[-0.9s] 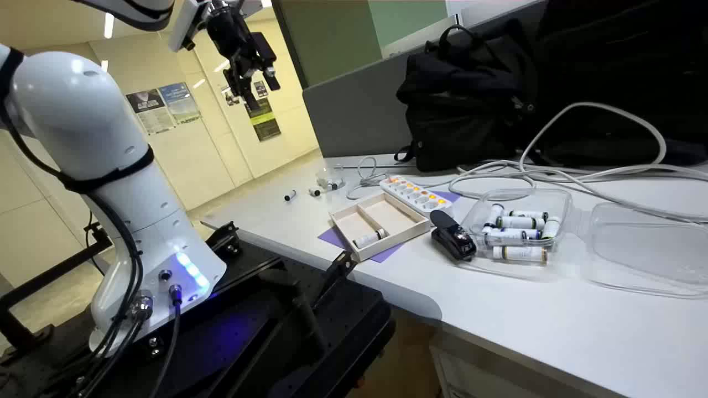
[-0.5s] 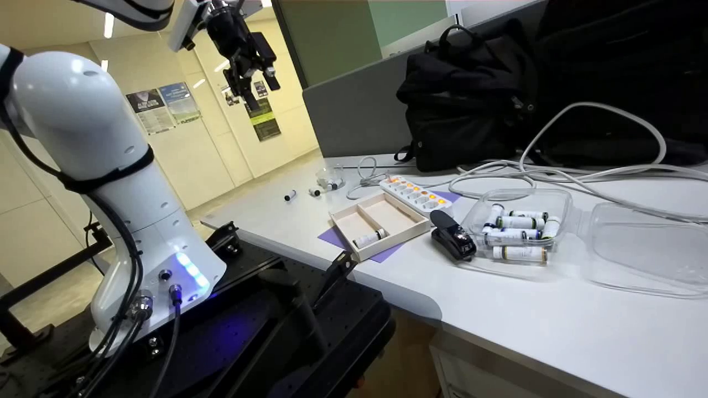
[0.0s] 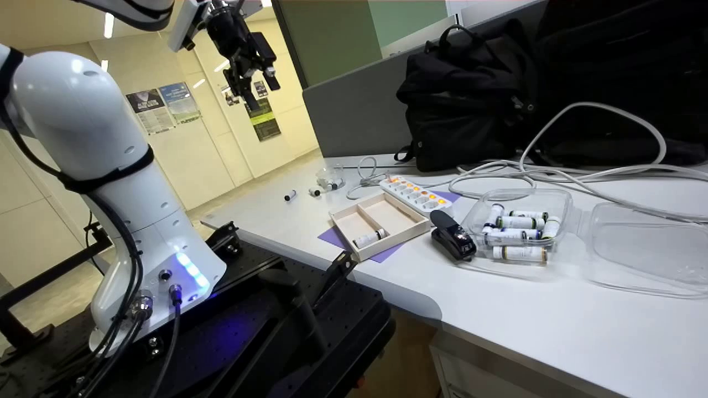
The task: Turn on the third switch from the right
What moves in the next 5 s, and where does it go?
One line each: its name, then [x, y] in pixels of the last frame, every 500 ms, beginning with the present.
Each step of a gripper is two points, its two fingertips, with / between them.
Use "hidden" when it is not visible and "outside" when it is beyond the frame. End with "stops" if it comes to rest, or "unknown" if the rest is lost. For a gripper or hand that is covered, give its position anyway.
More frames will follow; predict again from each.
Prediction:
gripper: [277, 89]/[258, 108] [277, 89]/[258, 108] [277, 89]/[258, 108] [277, 89]/[258, 108] [277, 89]/[258, 108] [277, 89]/[258, 108] [277, 89]/[258, 108] [277, 89]/[258, 108] [277, 89]/[258, 108] [277, 89]/[258, 108] [293, 85]/[273, 100]

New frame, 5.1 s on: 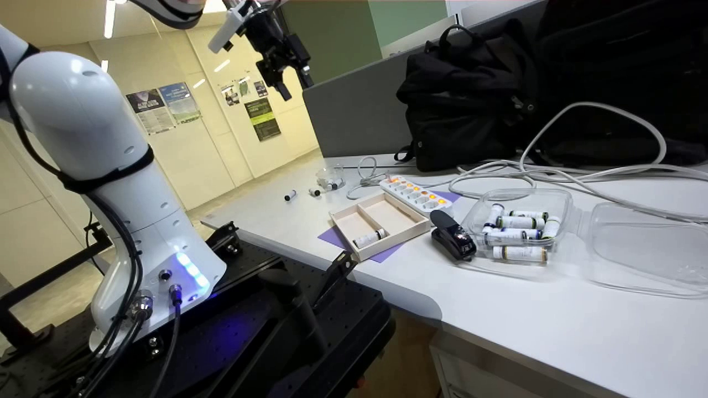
gripper: [309, 85]/[289, 98] [344, 98]/[322, 107] [341, 94]/[319, 104] [398, 81]/[380, 86] [424, 131]/[417, 130] [424, 132]/[419, 131] [421, 145]/[421, 145] [427, 170]/[426, 170] [429, 186]/[429, 186] [427, 191]/[426, 191] [430, 192]/[430, 192]

